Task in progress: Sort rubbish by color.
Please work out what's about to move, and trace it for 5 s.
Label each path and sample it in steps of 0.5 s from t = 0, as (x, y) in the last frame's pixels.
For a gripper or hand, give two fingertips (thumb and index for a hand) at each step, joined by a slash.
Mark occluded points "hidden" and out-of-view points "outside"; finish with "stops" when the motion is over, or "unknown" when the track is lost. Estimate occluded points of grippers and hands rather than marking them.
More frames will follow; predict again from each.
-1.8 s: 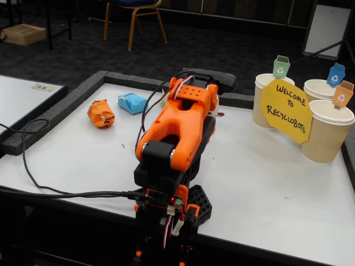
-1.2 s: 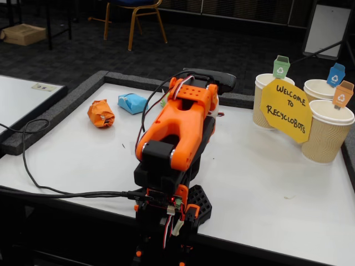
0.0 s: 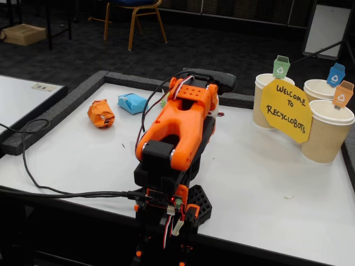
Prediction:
gripper: (204, 143)/(204, 143) (204, 143)/(204, 143) (204, 143)/(204, 143) (204, 143)/(204, 143) (204, 143)/(204, 143) (206, 133)/(206, 131) (211, 96)/(211, 93) (174, 75)/(173, 71) (154, 73)/(153, 70) (161, 71)/(160, 68) (174, 86)/(174, 83)

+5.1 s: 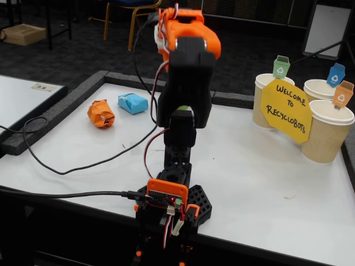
green crumpled paper: (176, 101) (176, 101) (176, 101) (177, 101) (179, 95) (182, 89) hidden (169, 55) (160, 54) (200, 50) (244, 56)
gripper: (176, 91)/(175, 88) (178, 94)/(177, 89) (181, 97)/(180, 88) (180, 111)/(179, 103) (181, 102)/(180, 99) (188, 96)/(188, 94) (189, 64)/(189, 60) (183, 64)/(182, 60) (168, 62)/(168, 59) (193, 57)/(192, 54) (239, 66)/(239, 63)

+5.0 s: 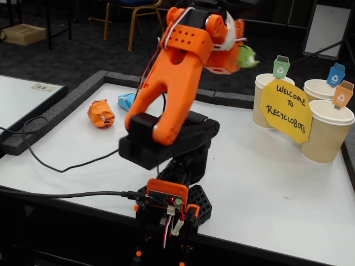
green crumpled paper: (244, 56) (260, 59) (264, 49) (271, 48) (276, 51) (281, 54) (280, 59) (275, 63) hidden hidden hidden
gripper: (239, 66)/(239, 63) (259, 72)/(260, 68) (262, 59)/(263, 56) (270, 63)/(271, 60) (286, 71)/(288, 68) (282, 61)/(283, 58) (281, 67)/(282, 65) (281, 68)/(284, 61) (280, 68)/(286, 54) (274, 76)/(275, 76) (260, 60)/(260, 60)

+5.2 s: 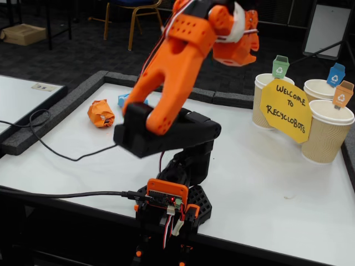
gripper: (256, 58)/(256, 58) (250, 71)/(250, 71) (227, 75)/(227, 75) (184, 81)/(184, 81) (153, 83)/(153, 83) (150, 87)/(150, 87) (155, 103)/(155, 102) (151, 102)/(151, 101) (144, 105)/(141, 96) (140, 111)/(135, 99) (141, 102)/(141, 101)

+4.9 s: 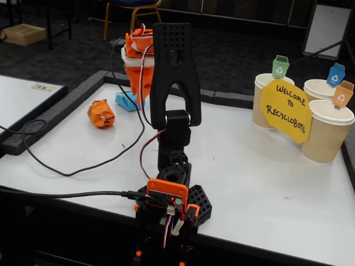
blue crumpled paper: (130, 101) (130, 100) (122, 99) (118, 97) (116, 97) (114, 95) (116, 85) (127, 78) (145, 74) (157, 50) (164, 37)
gripper: (140, 104)/(138, 101) (144, 104)/(143, 102) (139, 105)/(133, 91) (129, 100)/(122, 86) (128, 106)/(123, 96) (127, 102)/(125, 100) (128, 94)/(127, 92) (140, 82)/(139, 80) (160, 82)/(160, 80) (175, 50)/(175, 46) (180, 48)/(180, 43)

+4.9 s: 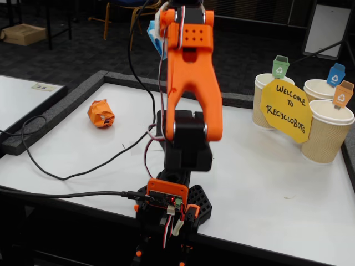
blue crumpled paper: (163, 38) (169, 32) (184, 37) (223, 49) (253, 59) (256, 60) (261, 63) (285, 65) (305, 60) (317, 74) (326, 68)
human hand: outside outside outside outside outside outside outside outside outside (0, 17)/(1, 2) (1, 11)/(11, 1)
gripper: (180, 49)/(180, 44) (187, 47)/(187, 42) (202, 55)/(202, 50) (236, 64)/(236, 60) (260, 75)/(261, 70) (263, 76)/(265, 72) (267, 80)/(268, 76) (291, 78)/(293, 74) (314, 69)/(316, 66) (326, 79)/(328, 76) (335, 72)/(336, 69)

